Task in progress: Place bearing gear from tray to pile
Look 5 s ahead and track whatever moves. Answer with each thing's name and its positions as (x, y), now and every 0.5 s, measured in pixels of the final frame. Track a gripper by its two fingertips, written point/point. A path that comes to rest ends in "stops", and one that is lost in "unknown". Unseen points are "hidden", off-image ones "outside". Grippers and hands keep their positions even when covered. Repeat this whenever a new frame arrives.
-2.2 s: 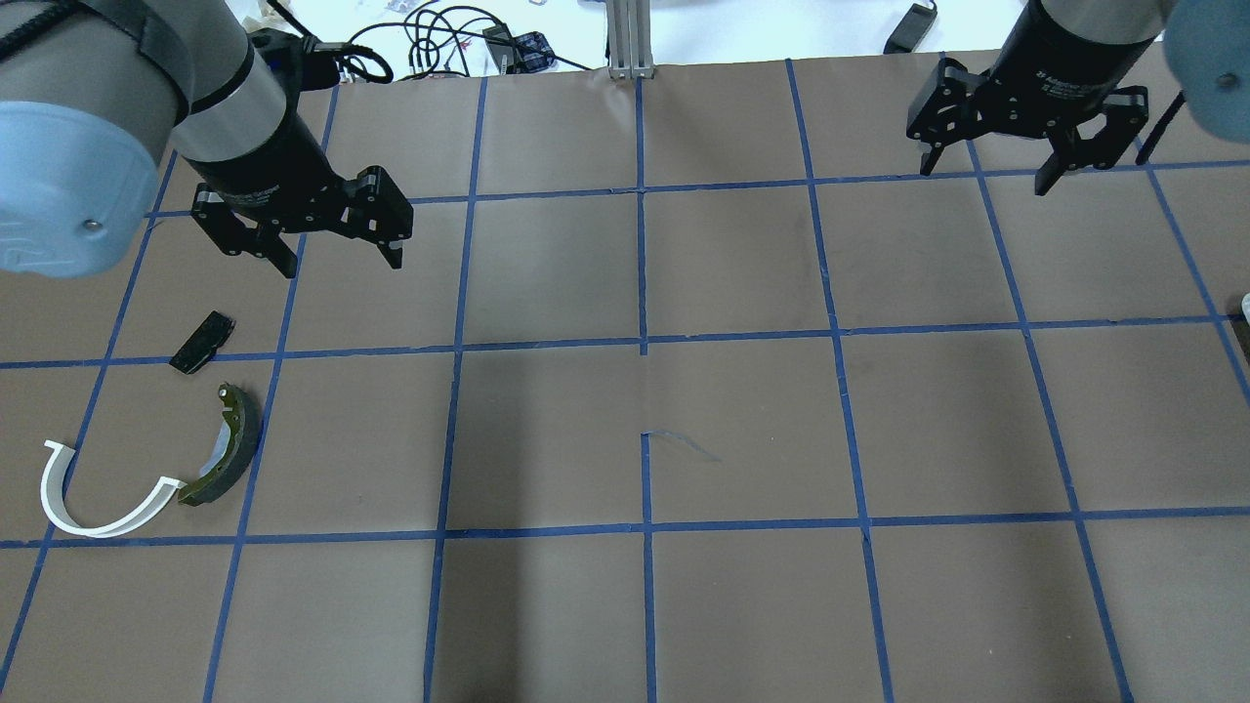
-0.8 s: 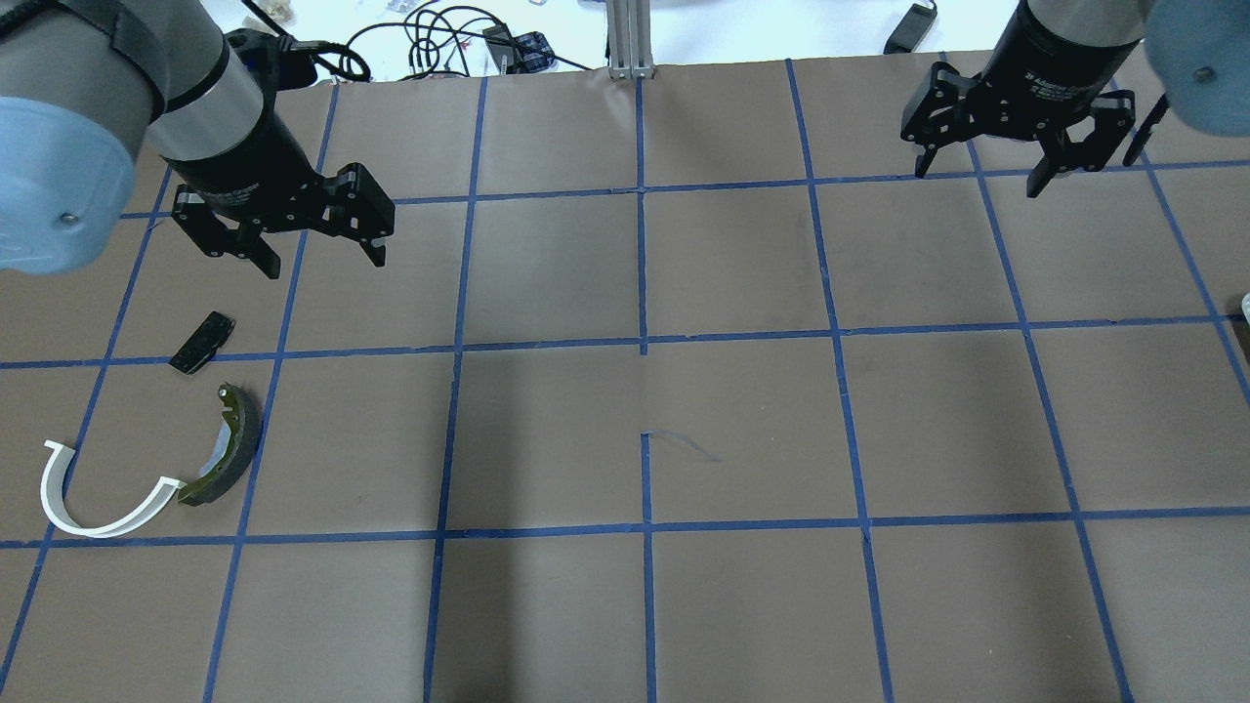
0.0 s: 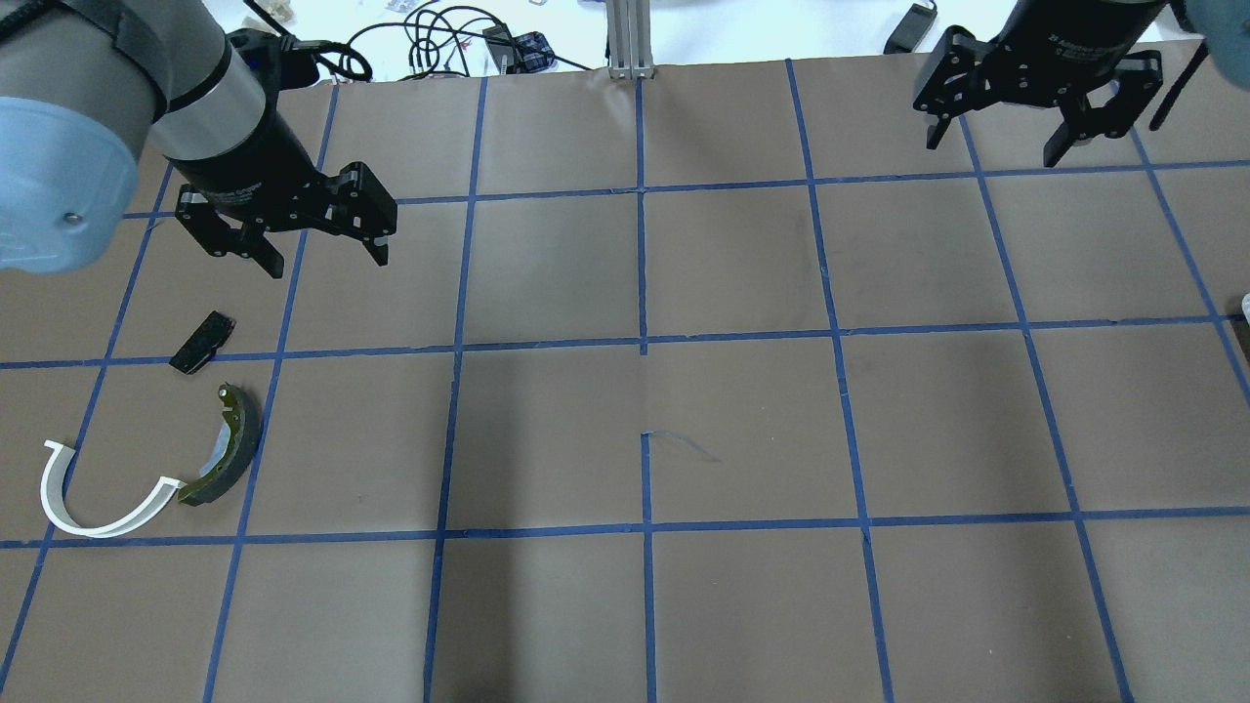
robot's right gripper: (938, 141)/(1048, 155) (927, 153)/(1037, 161) (1110, 159)/(1229, 152) outside outside outside outside outside outside outside outside

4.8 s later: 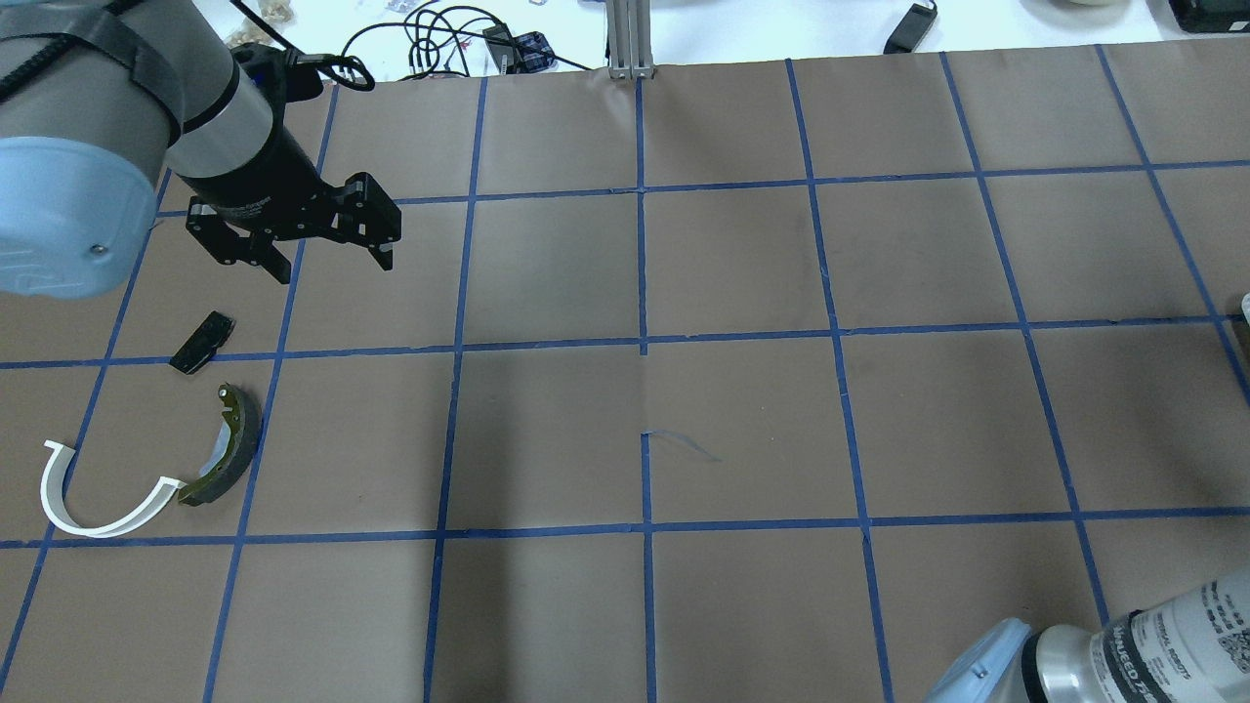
small black bearing gear: hidden hidden hidden hidden (990, 297) (822, 296) (667, 283) (628, 292) (625, 307) stops
robot's left gripper: (296, 277)/(388, 263) (297, 275)/(389, 261) (299, 275)/(391, 261) (301, 278)/(392, 265) (305, 271)/(395, 258) (299, 285)/(390, 272) (288, 291)/(381, 279) (294, 306)/(386, 294) (308, 310)/(397, 296) (362, 276)/(444, 262) (461, 258)/(538, 254)
robot's right gripper: outside outside outside outside (1030, 292)/(1048, 285) (821, 295)/(840, 293) (676, 284)/(693, 287) (634, 288)/(654, 293) (626, 267)/(680, 279) (697, 234)/(756, 244) (802, 217)/(864, 219)

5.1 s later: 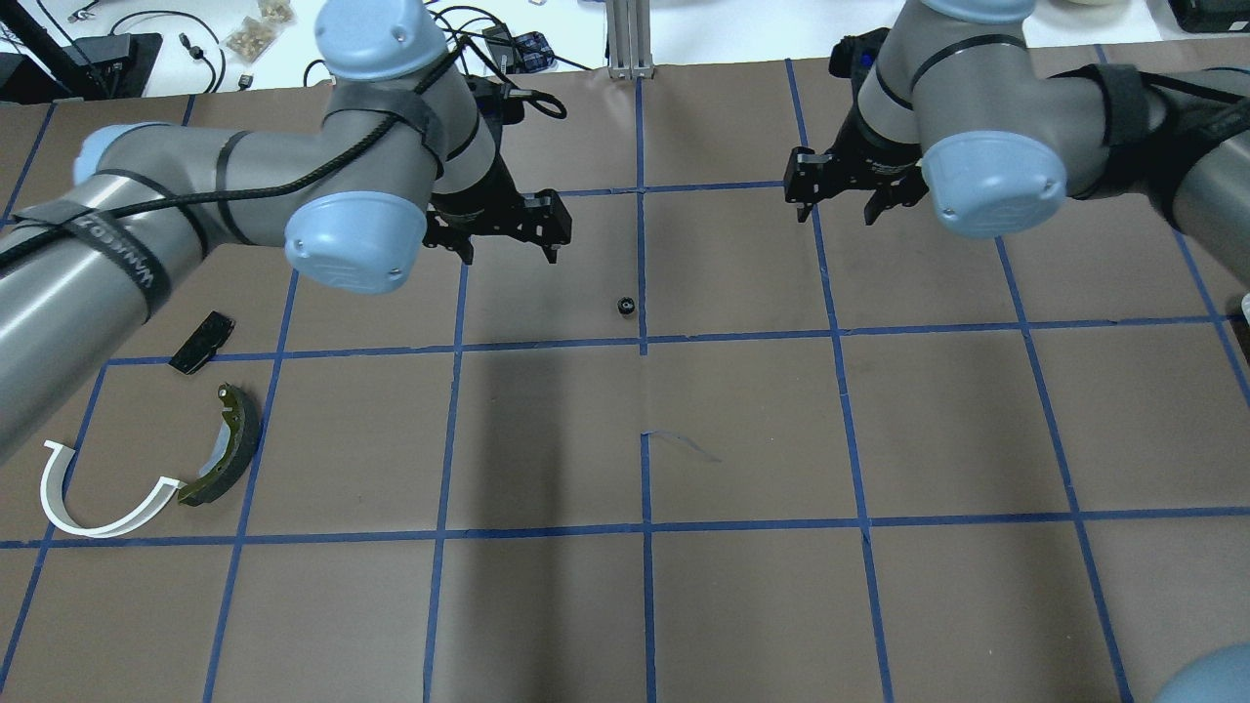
small black bearing gear: (625, 307) (625, 307) (625, 307) (625, 307) (625, 307) (625, 307) (625, 307) (602, 285) (550, 237) (322, 191) (172, 250)
robot's left gripper: (474, 258)/(550, 254) (549, 265)/(619, 270) (576, 277)/(641, 286) (601, 288)/(661, 298) (605, 300)/(658, 309) (611, 306)/(650, 313) (622, 309)/(641, 312) (612, 289)/(628, 292) (494, 214)/(513, 214) (317, 197)/(335, 194) (166, 259)/(185, 257)
robot's right gripper: (817, 216)/(880, 217) (1009, 215)/(1076, 207) (1220, 267)/outside outside outside outside outside outside outside outside (1028, 305)/(1046, 299)

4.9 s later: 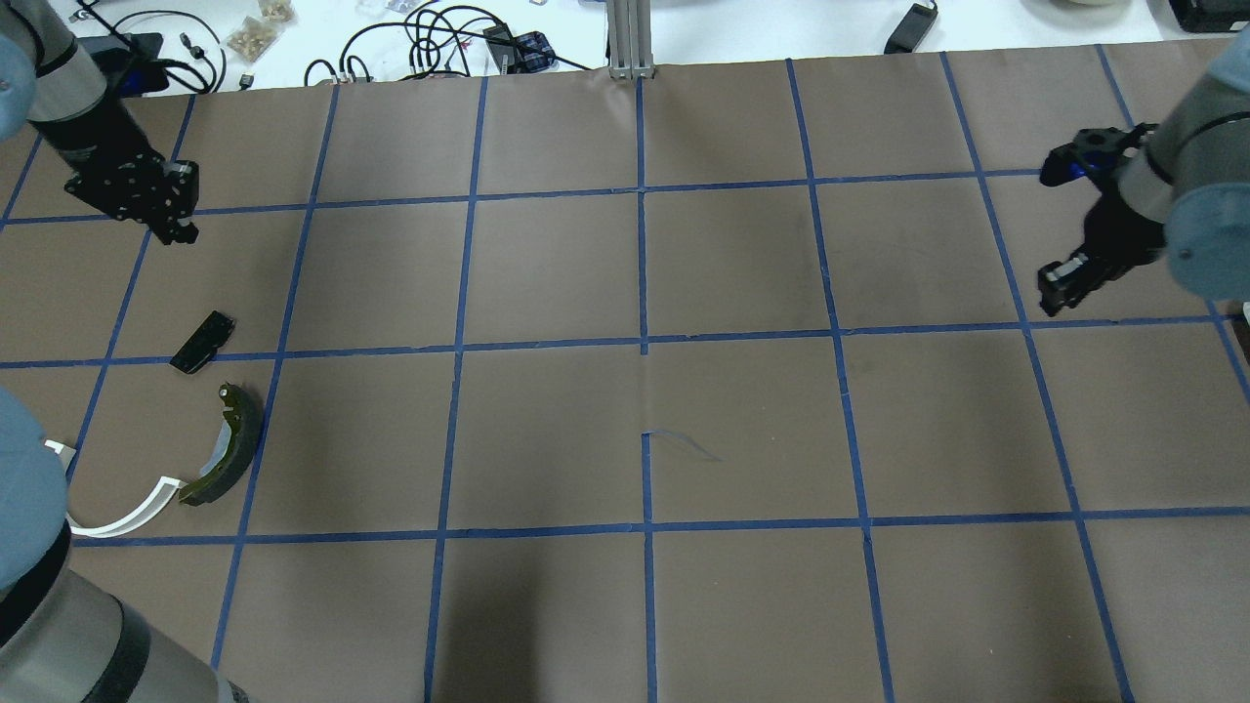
small black bearing gear: (176, 236) (149, 327) (166, 381) (176, 402) (184, 416) stops
small black bearing gear: (1053, 307) (847, 298) (688, 287) (637, 297) (610, 313) (600, 318) stops
robot's left gripper: (179, 245)/(198, 243) (149, 344)/(167, 341) (173, 398)/(190, 395) (172, 418)/(189, 415) (168, 427)/(199, 421) (134, 386)/(203, 375) (212, 283)/(285, 276) (370, 249)/(442, 242) (504, 266)/(573, 269) (545, 289)/(609, 296) (568, 308)/(630, 315)
robot's right gripper: (1065, 305)/(1083, 298) (835, 299)/(854, 298) (671, 287)/(688, 293) (626, 295)/(647, 303) (639, 246)/(706, 263) (760, 203)/(843, 204) (844, 182)/(943, 176) (851, 188)/(954, 184) (852, 172)/(958, 168) (849, 176)/(955, 170) (851, 192)/(956, 185)

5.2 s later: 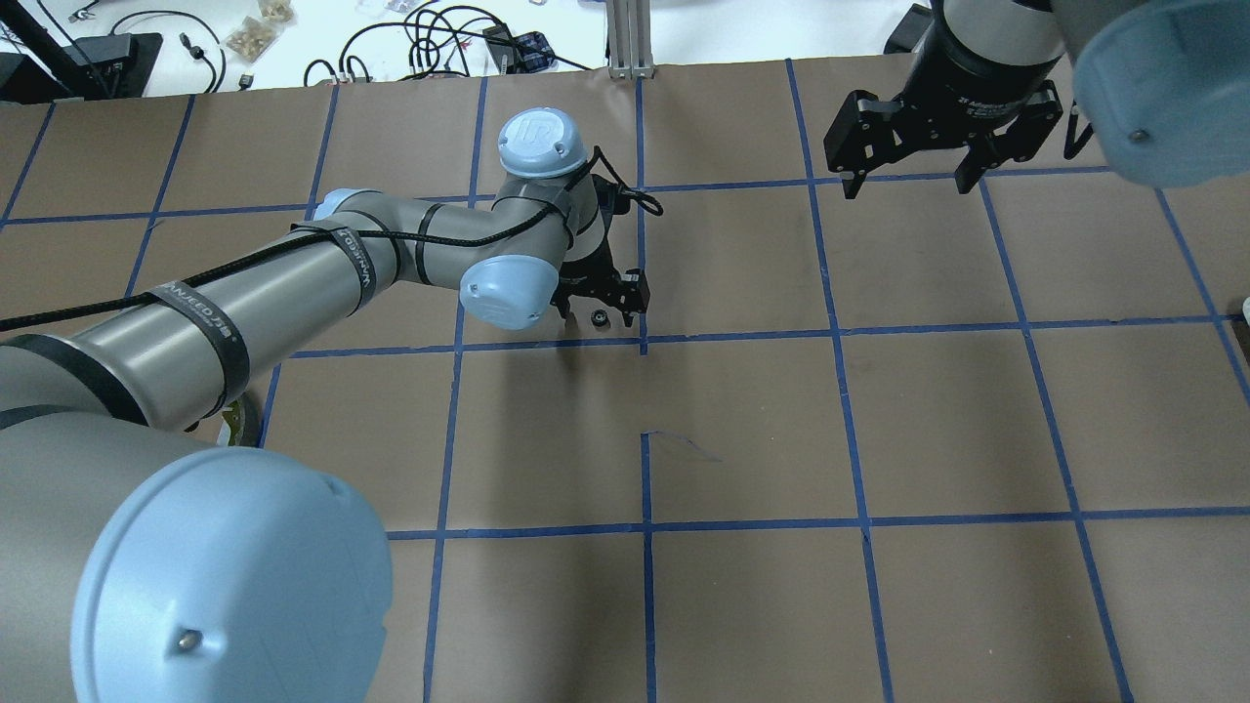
small black bearing gear: (600, 318) (589, 311) (579, 304) (568, 297) (425, 267) (254, 275) (158, 329) (147, 386) (151, 408) (153, 411) (160, 413)
robot's left gripper: (571, 314)/(631, 320) (584, 323)/(621, 327) (591, 322)/(610, 324) (565, 301)/(582, 303) (430, 272)/(446, 272) (252, 282)/(269, 282) (155, 336)/(172, 336) (149, 395)/(166, 393) (155, 419)/(171, 417) stops

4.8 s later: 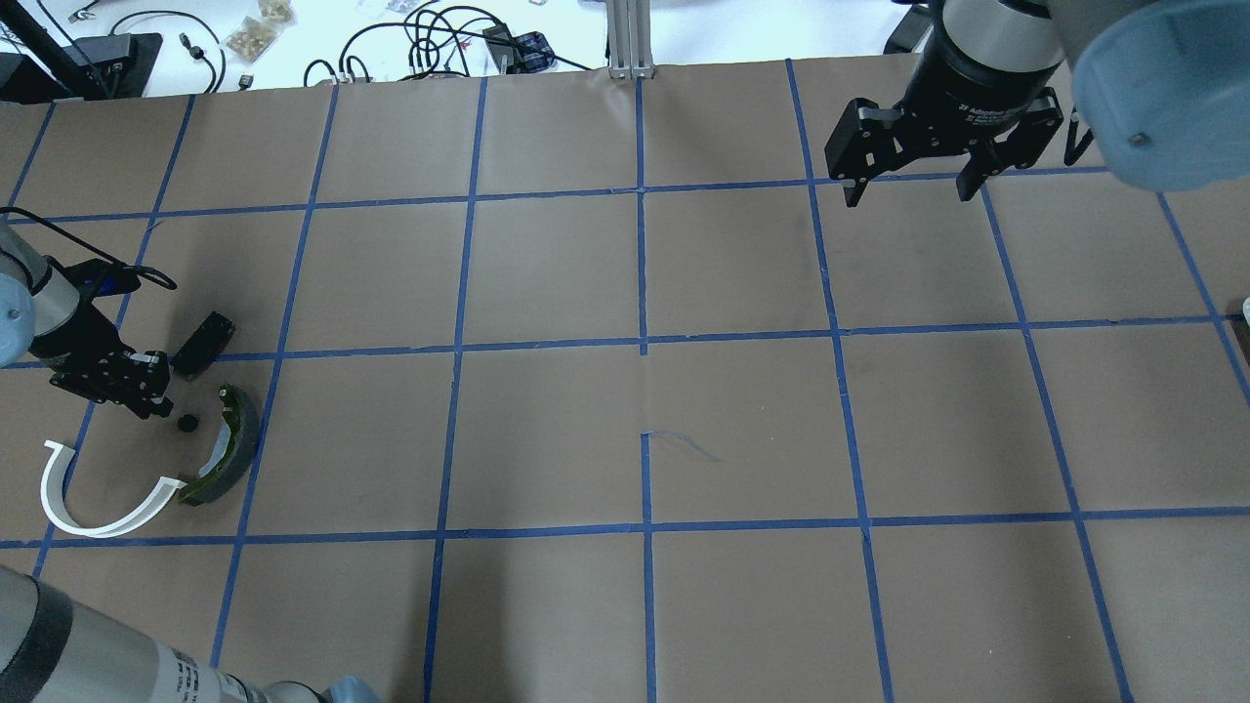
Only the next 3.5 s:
robot's left gripper: (157, 418)/(174, 416) (162, 424)/(180, 422) (133, 414)/(181, 408) (115, 359)/(184, 352) (200, 253)/(278, 246) (323, 222)/(410, 219) (346, 224)/(436, 224) (345, 225)/(436, 226)

